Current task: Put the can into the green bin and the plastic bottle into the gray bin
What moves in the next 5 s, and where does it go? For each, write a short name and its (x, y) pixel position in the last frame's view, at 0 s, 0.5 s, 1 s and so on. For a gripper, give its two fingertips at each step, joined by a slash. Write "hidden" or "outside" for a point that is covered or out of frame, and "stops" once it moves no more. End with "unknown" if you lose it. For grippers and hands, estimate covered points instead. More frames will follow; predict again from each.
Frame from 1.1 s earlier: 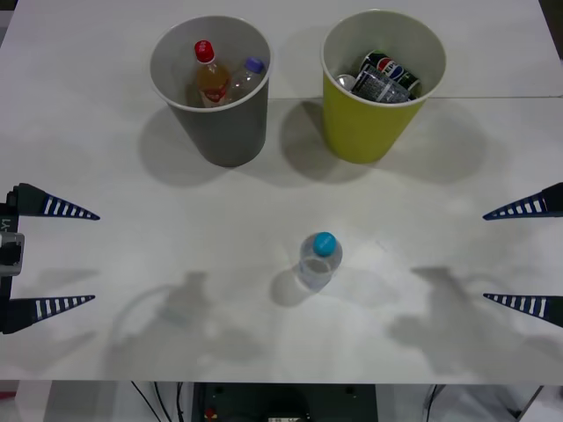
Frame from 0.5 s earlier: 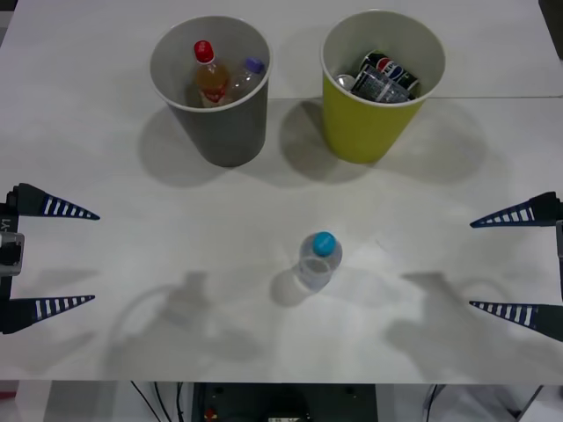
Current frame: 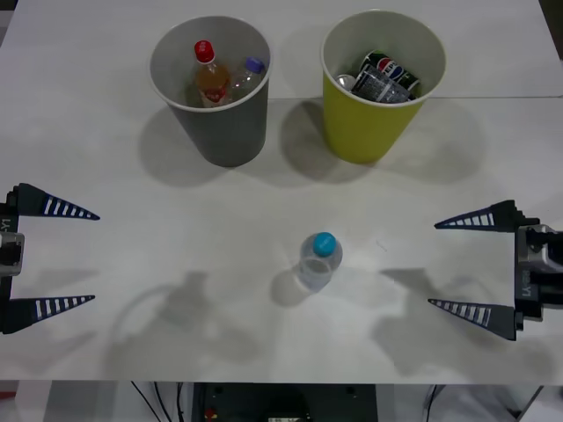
clear plastic bottle with light blue cap: (319, 261) (319, 261) (319, 261) (319, 261) (319, 261) (319, 262) (321, 262) (331, 256) (346, 245) (348, 209) (351, 172)
robot's right gripper: (434, 298)/(439, 229) (401, 299)/(407, 233) (364, 297)/(372, 236) (334, 291)/(344, 232) (307, 291)/(318, 233) (299, 287)/(308, 240) (302, 265)/(303, 258) (312, 259)/(313, 253) (326, 250)/(328, 244) (337, 233)/(339, 229) (330, 180)/(334, 176)

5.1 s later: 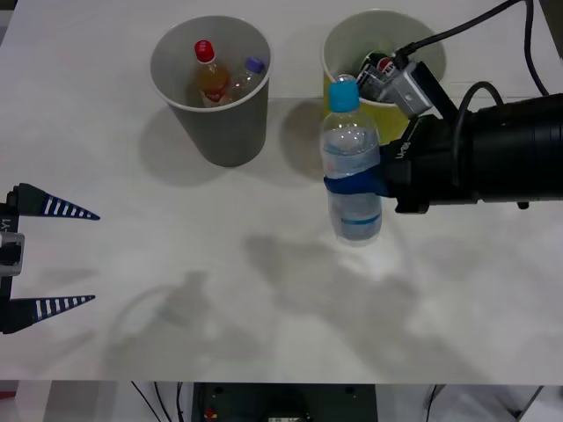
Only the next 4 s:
clear plastic bottle with light blue cap: (351, 167) (303, 120) (254, 74) (208, 30) (188, 50) (184, 73) (191, 69) stops
robot's right gripper: (329, 171)/(332, 166) (285, 95)/(289, 91) (221, 25)/(226, 22) (178, 2)/outside (157, 7)/outside (154, 21)/outside (243, 77)/(272, 28) (337, 165)/(348, 101) (415, 228)/(412, 156)

